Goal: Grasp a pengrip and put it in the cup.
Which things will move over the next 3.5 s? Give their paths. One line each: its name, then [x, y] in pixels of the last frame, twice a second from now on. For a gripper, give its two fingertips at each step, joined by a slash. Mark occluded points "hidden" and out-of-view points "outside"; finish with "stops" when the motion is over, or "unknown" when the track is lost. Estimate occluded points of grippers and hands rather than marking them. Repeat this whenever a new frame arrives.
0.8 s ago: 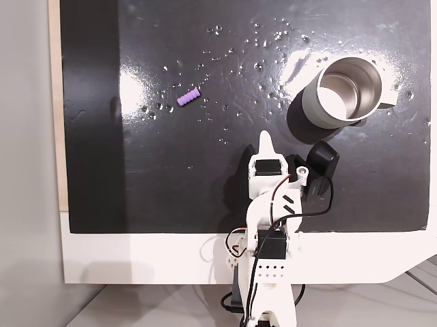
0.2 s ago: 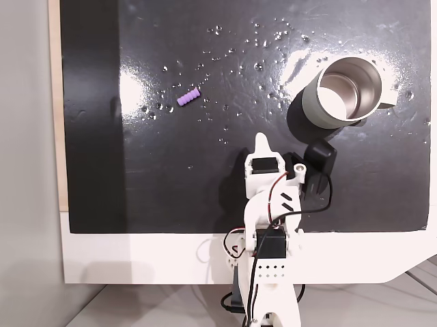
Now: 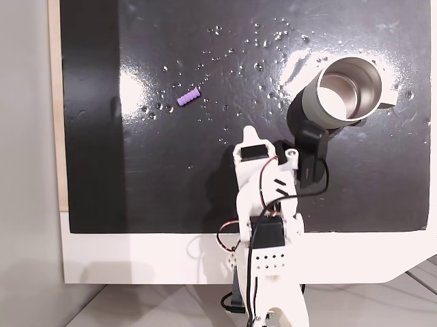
purple pen grip: [188, 97] [188, 97] hidden hidden hidden hidden [294, 78] [331, 87]
gripper: [252, 133]/[252, 133] [226, 111]/[226, 111] [207, 98]/[204, 84] [203, 93]/[200, 77] [193, 102]/[189, 87] [193, 102]/[193, 101] [244, 82]/[244, 82] [350, 96]/[350, 96]

